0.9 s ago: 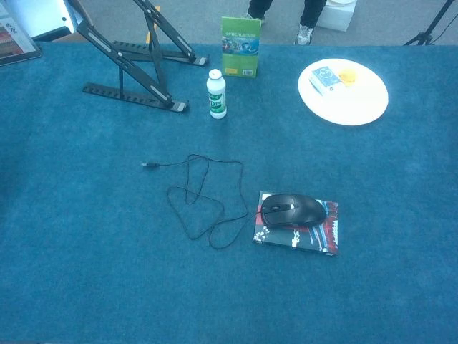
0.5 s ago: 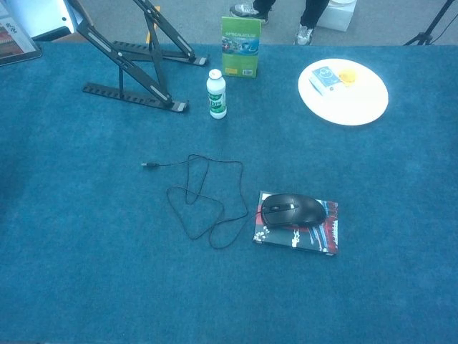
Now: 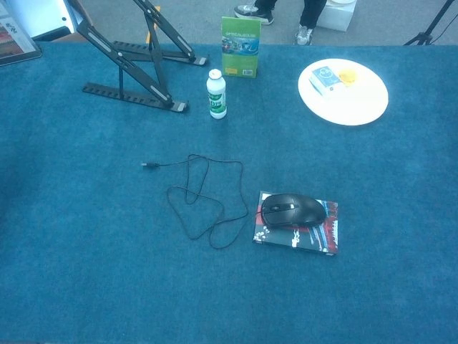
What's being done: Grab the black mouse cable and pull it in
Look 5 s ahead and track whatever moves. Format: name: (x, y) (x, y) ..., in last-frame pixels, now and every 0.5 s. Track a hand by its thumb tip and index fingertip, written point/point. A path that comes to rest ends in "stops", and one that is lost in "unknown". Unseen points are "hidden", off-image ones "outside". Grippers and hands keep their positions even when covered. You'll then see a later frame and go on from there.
robot hand: outside outside (72, 158)/(75, 138) (98, 161)/(101, 142) (113, 163)/(116, 145) (127, 168)/(130, 151) (147, 171)/(149, 154) (156, 168)/(157, 152) (152, 169)/(154, 155) (152, 171)/(152, 158) (153, 171)/(152, 162)

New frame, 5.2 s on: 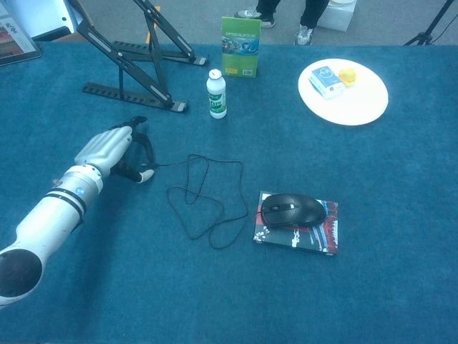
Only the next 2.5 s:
black mouse cable: (205, 196) (205, 196) (206, 196) (205, 193) (200, 196) (196, 214)
robot hand: (153, 171)/(152, 164) (152, 167)/(152, 163) (154, 163)/(155, 159) (155, 160)/(155, 155) (140, 178)/(140, 171) (125, 209)/(126, 201)

